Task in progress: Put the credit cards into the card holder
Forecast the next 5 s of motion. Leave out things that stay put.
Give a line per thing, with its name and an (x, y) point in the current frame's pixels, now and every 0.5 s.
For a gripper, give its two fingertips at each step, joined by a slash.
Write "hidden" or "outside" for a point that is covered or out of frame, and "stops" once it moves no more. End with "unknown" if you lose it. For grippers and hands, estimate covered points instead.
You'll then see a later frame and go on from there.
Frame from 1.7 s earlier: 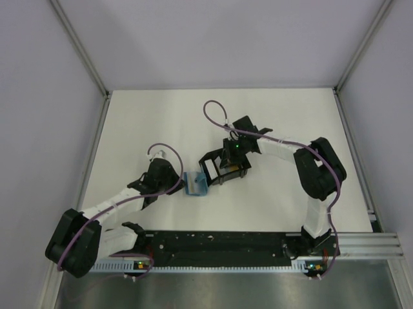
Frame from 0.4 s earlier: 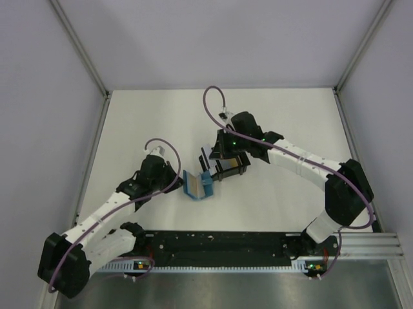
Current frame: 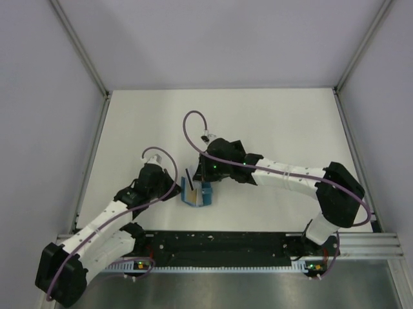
white card with black stripe: (192, 177) (190, 185) (189, 186) (189, 185) (189, 185) (188, 185) (188, 185) (188, 185) (190, 185) (191, 187) (198, 193)
robot's left gripper: (182, 189)/(182, 189) (182, 196)/(182, 196) (182, 195)/(182, 195) (183, 195)/(183, 195) (183, 195)/(183, 195) (183, 195)/(183, 195) (183, 195)/(183, 195) (182, 195)/(182, 195) (181, 195)/(181, 195) (177, 201)/(177, 201) (176, 202)/(176, 202)
robot's right gripper: (194, 178)/(194, 178) (191, 186)/(191, 186) (190, 186)/(190, 186) (189, 186)/(189, 186) (187, 185)/(187, 185) (192, 186)/(192, 186) (188, 186)/(188, 186) (189, 187)/(189, 187) (193, 186)/(193, 186) (194, 183)/(194, 183) (199, 194)/(199, 194)

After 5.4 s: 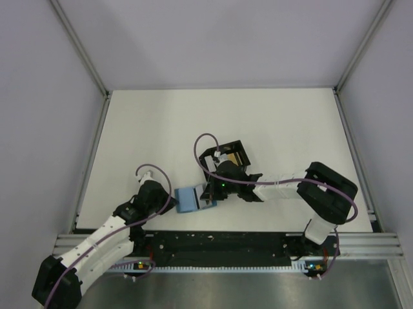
white card with black stripe: (201, 196) (200, 196) (199, 196) (197, 196) (196, 196) (194, 197) (192, 197) (189, 198) (185, 195) (184, 192) (183, 192)
robot's right gripper: (201, 197)/(201, 197) (200, 197)/(200, 197) (200, 196)/(200, 196) (196, 197)/(198, 198) (195, 196)/(201, 195) (193, 197)/(202, 196) (190, 198)/(199, 197) (186, 200)/(195, 198) (201, 163)/(212, 162) (205, 159)/(215, 158) (201, 163)/(211, 162)

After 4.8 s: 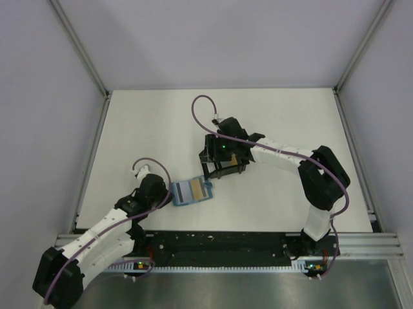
black credit card: hidden hidden hidden hidden hidden hidden (215, 162) (216, 161) (216, 159) (213, 154) (196, 176)
robot's right gripper: (202, 161)/(212, 160) (202, 161)/(212, 160) (211, 160)/(221, 159) (205, 163)/(215, 162) (201, 163)/(211, 163) (203, 162)/(208, 162) (209, 161)/(209, 161) (213, 162)/(213, 162) (214, 160)/(214, 160) (216, 152)/(216, 152) (192, 180)/(192, 180)

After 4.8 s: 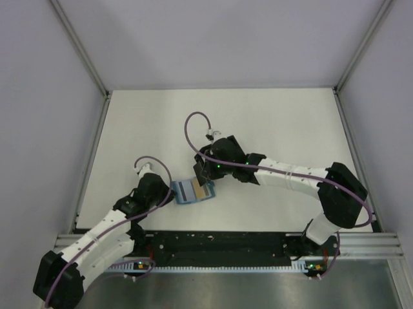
white card with black stripe: (186, 191) (188, 193) (191, 194) stops
black credit card: (201, 174) (189, 180) (186, 183) (187, 184) (189, 183) (191, 182) (184, 182) (185, 186) hidden hidden hidden
robot's right gripper: (202, 174)/(202, 174) (188, 183)/(188, 183) (185, 182)/(185, 182) (187, 183)/(187, 183) (193, 183)/(193, 183) (195, 181)/(195, 181) (184, 182)/(184, 182) stops

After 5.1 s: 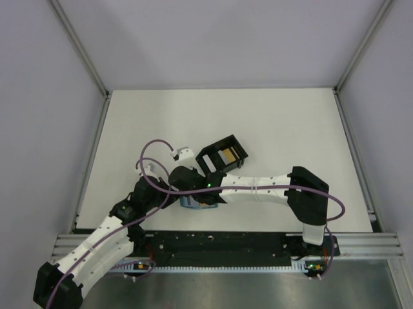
black credit card: hidden hidden hidden hidden (206, 191) (200, 193) (200, 195) (198, 196) (196, 193) (194, 195) (194, 196)
robot's left gripper: (180, 195)/(180, 195) (180, 195)/(180, 195) (180, 195)/(180, 195) (179, 195)/(179, 195) (177, 199)/(177, 199) stops
robot's right gripper: (182, 184)/(182, 184) (184, 185)/(184, 185) (188, 184)/(188, 184) (195, 184)/(195, 184) (207, 189)/(207, 189) (202, 191)/(202, 191) (201, 195)/(201, 195) (200, 196)/(200, 196) (200, 192)/(200, 192) (197, 195)/(197, 195) (195, 194)/(203, 194)

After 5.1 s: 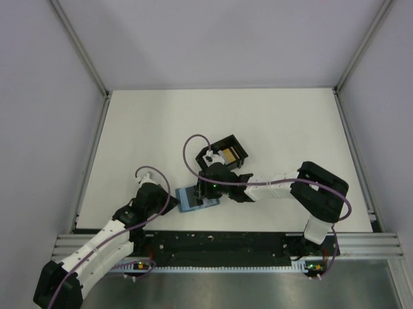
blue card holder: (197, 198) (197, 198) (197, 198) (195, 198) (193, 198) (192, 198) (192, 198) (195, 199) (199, 201) (202, 202) (204, 204)
black card tray: (222, 156) (222, 156) (222, 156) (222, 156) (222, 156) (222, 156) (228, 151) stops
black credit card: (194, 196) (189, 198) (189, 198) (187, 198) (184, 199) (183, 199) (184, 198) (187, 197) (192, 198) (196, 197) hidden
robot's left gripper: (179, 202)/(179, 202) (178, 202)/(178, 202) (178, 202)/(178, 202) (176, 201)/(176, 201) (172, 201)/(172, 201) (171, 201)/(171, 201) (172, 202)/(172, 202) (175, 190)/(175, 190) (183, 193)/(184, 193) (191, 191)/(193, 191) (198, 194)/(200, 194)
robot's right gripper: (194, 194)/(202, 193) (187, 197)/(195, 196) (188, 198)/(196, 196) (197, 186)/(207, 183) (200, 182)/(210, 179) (196, 178)/(206, 175) (211, 178)/(222, 175) (214, 190)/(223, 186) (209, 195)/(217, 192) (209, 199)/(215, 195) (207, 210)/(211, 205)

